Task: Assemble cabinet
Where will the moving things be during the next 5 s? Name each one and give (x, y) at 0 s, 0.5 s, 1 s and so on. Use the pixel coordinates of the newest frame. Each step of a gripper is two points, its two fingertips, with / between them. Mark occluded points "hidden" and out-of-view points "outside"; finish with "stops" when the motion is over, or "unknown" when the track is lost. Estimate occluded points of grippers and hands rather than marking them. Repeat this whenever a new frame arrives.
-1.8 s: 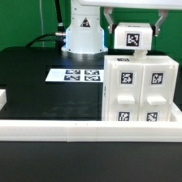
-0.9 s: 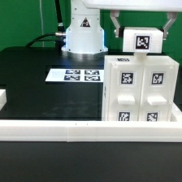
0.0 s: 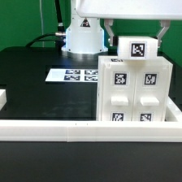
white cabinet top block: (138, 48) (137, 48) (133, 48) (134, 48) (136, 48) (139, 48) (141, 48) (143, 48) stops
white cabinet body with doors: (133, 94) (133, 94) (133, 94) (133, 94) (134, 94) (136, 94) (137, 93) stops
gripper: (118, 45)/(150, 46) (118, 45)/(151, 47) (119, 45)/(152, 47) (123, 45)/(151, 48) (127, 45)/(149, 49) (136, 45)/(148, 50) (140, 44)/(151, 50) (141, 29)/(158, 31) (139, 30)/(171, 31) (134, 29)/(178, 27) (131, 29)/(180, 26)

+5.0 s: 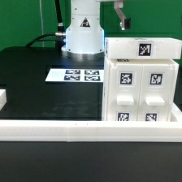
white cabinet top block: (143, 48) (143, 48) (143, 48) (143, 48) (143, 48) (143, 48) (142, 49) (141, 49) (142, 50) (142, 51) (140, 51)
gripper: (131, 29)/(180, 26) (127, 30)/(173, 26) (133, 31)/(163, 28) (137, 37)/(150, 32) (138, 44)/(139, 37) (135, 48)/(137, 40) (134, 47)/(136, 41) (130, 46)/(139, 42) (125, 46)/(145, 43) (122, 44)/(150, 44) (122, 44)/(154, 45)

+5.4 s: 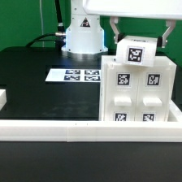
white cabinet top block: (137, 51) (141, 51) (146, 50) (148, 50) stops
white cabinet body with doors: (136, 94) (140, 93) (144, 93) (145, 93) stops
gripper: (123, 44)/(156, 46) (128, 43)/(157, 47) (141, 44)/(163, 48) (140, 43)/(168, 48) (144, 37)/(174, 40) (143, 37)/(180, 39) (139, 35)/outside (137, 36)/outside (134, 35)/(176, 32) (138, 36)/(164, 33) (148, 38)/(154, 35)

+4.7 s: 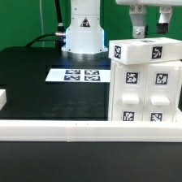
gripper: (143, 37)/(160, 34) (150, 38)/(151, 35) (154, 38)/(141, 35) (154, 42)/(129, 36) (152, 49)/(127, 42) (146, 49)/(130, 44) (141, 48)/(134, 44) (136, 46)/(138, 44) (131, 46)/(143, 44) (129, 45)/(148, 45) (128, 44)/(155, 46)

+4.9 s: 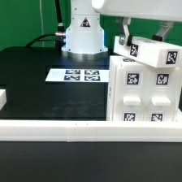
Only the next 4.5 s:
white cabinet top block: (150, 52) (151, 53) (150, 53) (144, 53) (145, 52) (148, 51) (150, 51) (149, 50) (148, 51) (147, 51)
gripper: (129, 45)/(154, 45) (130, 44)/(160, 46) (131, 44)/(163, 47) (134, 44)/(165, 48) (139, 45)/(167, 49) (145, 44)/(166, 49) (153, 44)/(165, 49) (157, 44)/(160, 49) (157, 43)/(164, 51) (158, 43)/(165, 51)

